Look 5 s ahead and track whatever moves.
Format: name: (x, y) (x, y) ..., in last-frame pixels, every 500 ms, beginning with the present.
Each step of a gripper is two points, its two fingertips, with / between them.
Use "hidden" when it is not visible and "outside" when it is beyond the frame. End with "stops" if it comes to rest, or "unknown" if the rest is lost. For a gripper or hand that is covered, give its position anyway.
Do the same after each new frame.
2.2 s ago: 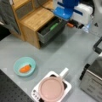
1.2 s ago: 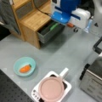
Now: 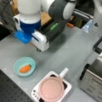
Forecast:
gripper: (28, 42)/(38, 50) (20, 50)/(30, 58) (17, 54)/(27, 62) (18, 55)/(28, 63) (19, 58)/(29, 65) (20, 62)/(30, 69) (20, 64)/(30, 71) (21, 64)/(30, 71) (24, 68)/(31, 73) (26, 70)/(29, 72) (25, 68)/(28, 70)

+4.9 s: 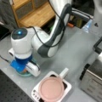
orange toy carrot: (26, 68) (25, 64) (28, 66) (39, 76) (47, 84) (49, 88) (49, 91) (48, 89) (48, 87) stops
gripper: (25, 69)/(28, 71) (24, 64)/(27, 66) (28, 67)/(31, 69) (38, 76)/(41, 78) (46, 82)/(49, 85) (49, 87)/(52, 90) (46, 86)/(52, 92) (43, 84)/(53, 94) (42, 82)/(53, 92) (41, 74)/(53, 84) (42, 64)/(54, 74)

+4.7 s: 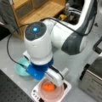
grey fabric drawer: (51, 26) (51, 26) (51, 26) (51, 26) (51, 26) (51, 26) (51, 26) (51, 26) (52, 27) (54, 28) (57, 31)
green toy vegetable: hidden hidden hidden hidden (54, 27) (54, 27) (54, 27) (54, 27) (55, 27) (57, 29) (61, 32)
gripper: (40, 71)/(52, 81) (44, 59)/(55, 68) (49, 43)/(60, 51) (53, 32)/(64, 39) (56, 24)/(67, 30) (56, 22)/(68, 27) (55, 24)/(66, 29) (56, 26)/(66, 31) (57, 28)/(68, 33) (60, 30)/(70, 35) (65, 32)/(75, 39)

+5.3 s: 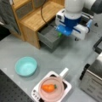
gripper: (65, 33)/(75, 39) (61, 32)/(72, 38) (56, 30)/(66, 36) (55, 29)/(65, 35) (54, 26)/(65, 32) (53, 32)/(65, 39) (49, 39)/(60, 46) (49, 52)/(61, 59) (45, 65)/(57, 73) (45, 76)/(56, 87) (45, 78)/(54, 90)

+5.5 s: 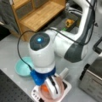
orange toy carrot: (49, 88) (49, 88) (49, 88) (48, 89) (47, 89) (45, 90) (44, 90) (44, 91) (44, 91) stops
pink pan with white handle: (52, 88) (52, 88) (52, 88) (52, 89) (50, 89) (49, 90) (49, 91) (48, 92) stops
gripper: (45, 77)/(52, 90) (47, 79)/(53, 92) (47, 79)/(53, 92) (47, 78)/(54, 91) (49, 80)/(55, 91) (51, 84)/(53, 88) (51, 87)/(51, 87) (51, 87)/(51, 87) (49, 84)/(52, 90) (47, 80)/(54, 93) (47, 80)/(54, 94)

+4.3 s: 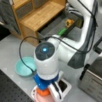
gripper: (48, 81)/(54, 92) (47, 80)/(54, 94) (47, 80)/(54, 94) (47, 80)/(54, 94) (47, 80)/(54, 93) (47, 80)/(54, 93) (45, 80)/(52, 93) (41, 82)/(48, 95) (40, 83)/(47, 96) (40, 83)/(47, 97) (40, 85)/(47, 98)

